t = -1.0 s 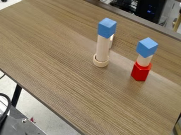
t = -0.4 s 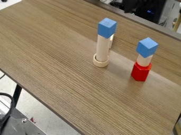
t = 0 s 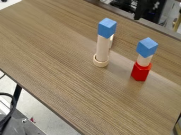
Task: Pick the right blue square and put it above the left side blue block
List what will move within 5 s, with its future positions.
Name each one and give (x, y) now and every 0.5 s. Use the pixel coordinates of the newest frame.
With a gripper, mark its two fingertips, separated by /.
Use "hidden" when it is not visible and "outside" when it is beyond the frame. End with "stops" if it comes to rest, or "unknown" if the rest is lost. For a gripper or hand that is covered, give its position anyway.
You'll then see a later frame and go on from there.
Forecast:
blue cube: (147, 47) (147, 47) (147, 47) (147, 47) (147, 47) (147, 48) (141, 37) (133, 23) (126, 10) (116, 10) (109, 11)
black gripper: (118, 5)/(136, 19) (127, 14)/(146, 28) (135, 27)/(155, 41) (139, 31)/(159, 46) (139, 36)/(157, 49) (141, 41)/(155, 52) (135, 31)/(148, 41) (128, 18)/(141, 27) (120, 5)/(134, 13) (110, 6)/(124, 13) (104, 7)/(117, 14)

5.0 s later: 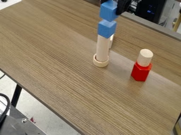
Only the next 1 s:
blue cube: (109, 11) (109, 15) (109, 17)
black gripper: (104, 7)/(117, 14) (103, 11)/(117, 18) (100, 11)/(118, 21)

